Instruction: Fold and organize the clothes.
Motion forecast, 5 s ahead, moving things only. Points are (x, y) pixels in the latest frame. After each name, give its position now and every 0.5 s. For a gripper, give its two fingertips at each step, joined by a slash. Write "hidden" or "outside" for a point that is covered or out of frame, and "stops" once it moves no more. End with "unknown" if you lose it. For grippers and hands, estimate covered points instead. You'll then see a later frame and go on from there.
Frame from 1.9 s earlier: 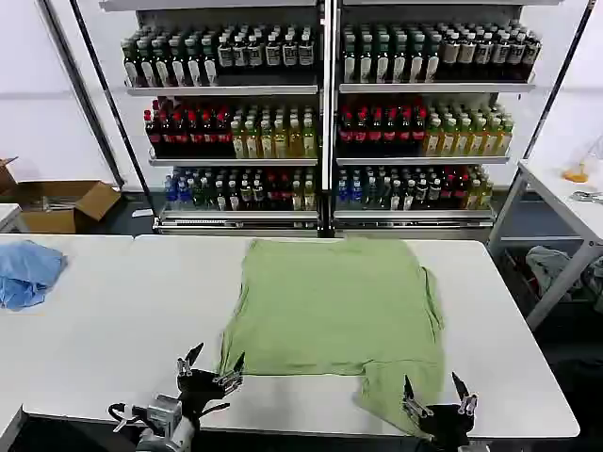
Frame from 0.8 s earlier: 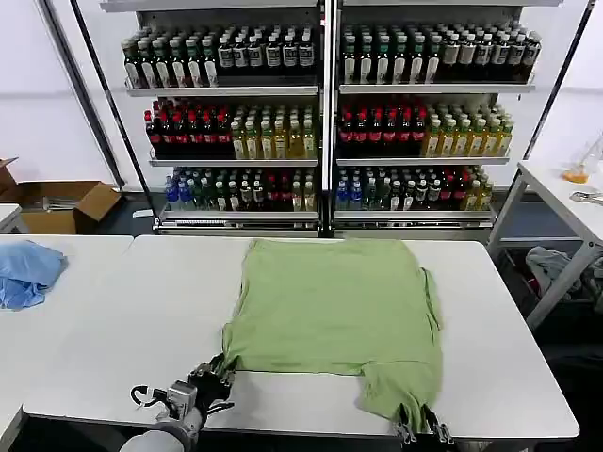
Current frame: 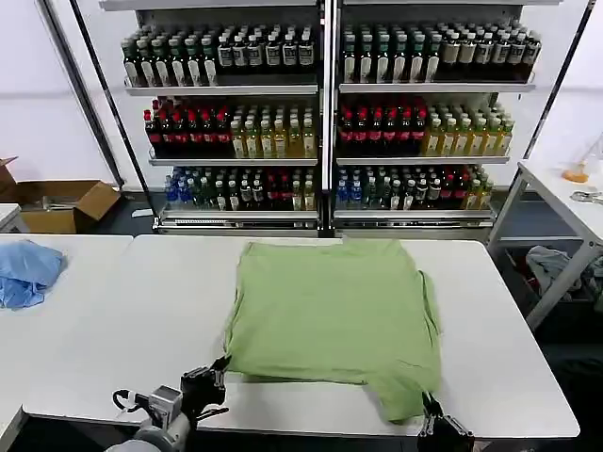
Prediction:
green shirt: (337, 320) (337, 304) (336, 294) (334, 294) (334, 294) (334, 294) (334, 294) (334, 297) (337, 314) (337, 333) (336, 336)
robot's left gripper: (228, 352)/(229, 352) (230, 333)/(231, 333) (236, 318)/(237, 318) (227, 308)/(256, 318) (221, 308)/(251, 317) (224, 316)/(239, 320) (232, 327)/(233, 327) (231, 329)/(232, 329) (228, 351)/(229, 352) (203, 370)/(236, 381) (194, 342)/(227, 350)
robot's right gripper: (430, 384)/(430, 384) (441, 344)/(441, 344) (429, 307)/(429, 307) (402, 305)/(434, 297) (411, 311)/(444, 306) (421, 327)/(449, 325) (426, 339)/(426, 339) (428, 341)/(428, 341) (436, 363)/(436, 363) (434, 381)/(471, 376) (434, 337)/(470, 332)

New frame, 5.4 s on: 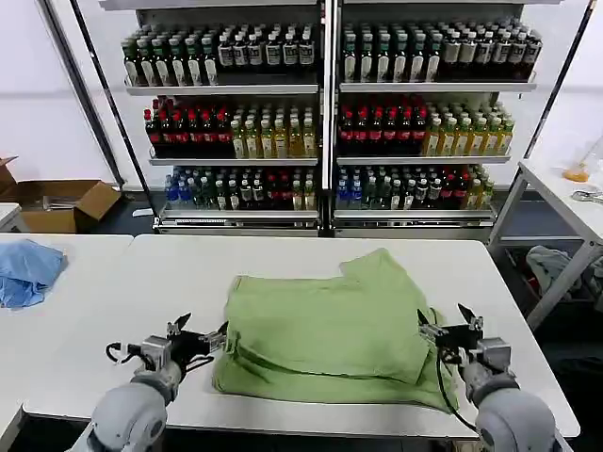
green shirt: (336, 336) (336, 336) (336, 336) (336, 336) (334, 334) (333, 331) (333, 334) (333, 341) (333, 349) stops
robot's left gripper: (195, 311)/(227, 316) (214, 285)/(243, 290) (230, 270)/(256, 275) (243, 276)/(249, 277) (247, 281)/(247, 281) (244, 276)/(244, 276) (243, 268)/(243, 268) (234, 277)/(235, 277) (231, 307)/(232, 307) (218, 318)/(247, 325) (213, 324)/(244, 329)
robot's right gripper: (416, 304)/(450, 299) (397, 277)/(427, 274) (386, 263)/(413, 261) (382, 260)/(397, 259) (386, 264)/(386, 264) (387, 256)/(387, 256) (396, 252)/(396, 252) (419, 271)/(419, 271) (431, 304)/(431, 304) (414, 328)/(445, 328) (416, 339)/(448, 339)

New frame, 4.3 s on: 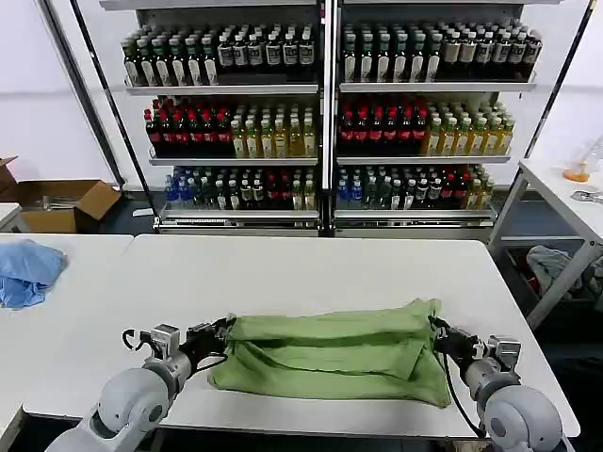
green shirt: (334, 354) (333, 354) (333, 354) (331, 354) (312, 352) (237, 339) (249, 337) (257, 340) (266, 343) stops
robot's left gripper: (218, 315)/(247, 322) (213, 319)/(244, 326) (216, 331)/(248, 333) (236, 342)/(237, 342) (223, 335)/(224, 335) (142, 297)/(143, 297) (190, 283)/(190, 283) (263, 301)/(267, 299) (289, 311)/(316, 306) (278, 307)/(305, 306) (213, 311)/(241, 306)
robot's right gripper: (415, 321)/(446, 321) (415, 334)/(447, 334) (415, 342)/(448, 342) (416, 342)/(448, 343) (417, 339)/(449, 340) (415, 334)/(447, 335) (413, 326)/(446, 325) (413, 322)/(445, 321) (411, 319)/(443, 318) (408, 317)/(440, 316) (407, 316)/(439, 314)

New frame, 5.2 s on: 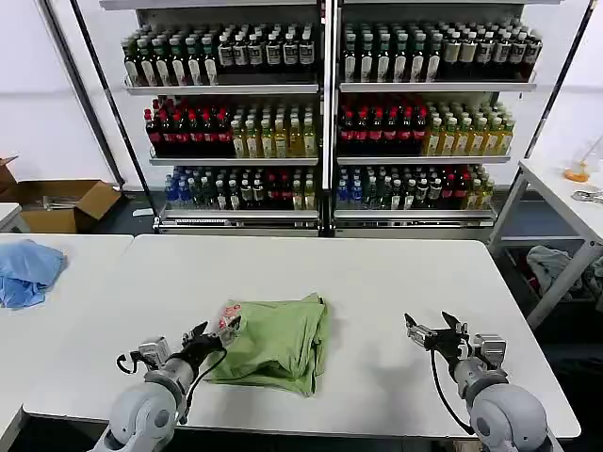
green shirt: (269, 345) (272, 345) (274, 345) (242, 334) (155, 292) (174, 297) (208, 306) (239, 312) (269, 317) (275, 317) (276, 316)
robot's left gripper: (210, 319)/(238, 314) (232, 326)/(233, 325) (238, 324)/(238, 324) (211, 308)/(212, 308) (127, 254)/(128, 254) (189, 272)/(190, 272) (274, 297)/(275, 297) (312, 291)/(343, 300) (282, 282)/(314, 285) (217, 284)/(248, 281) (195, 292)/(226, 286)
robot's right gripper: (407, 315)/(439, 314) (411, 314)/(443, 313) (411, 313)/(443, 311) (411, 310)/(443, 308) (410, 305)/(442, 304) (414, 308)/(446, 307) (418, 308)/(451, 307) (408, 306)/(440, 304) (369, 302)/(399, 301) (320, 302)/(348, 304) (324, 299)/(324, 299)

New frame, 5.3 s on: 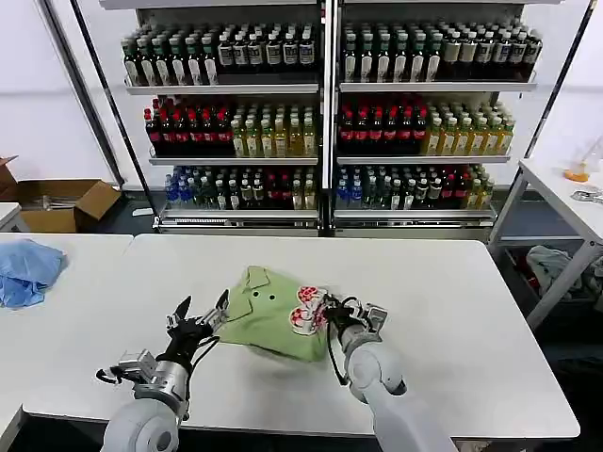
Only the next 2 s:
green shirt: (276, 315) (294, 306) (314, 296) stops
robot's right gripper: (326, 297)/(326, 297) (339, 285)/(339, 285) (342, 263)/(368, 260) (371, 273)/(401, 270) (401, 304)/(437, 302)

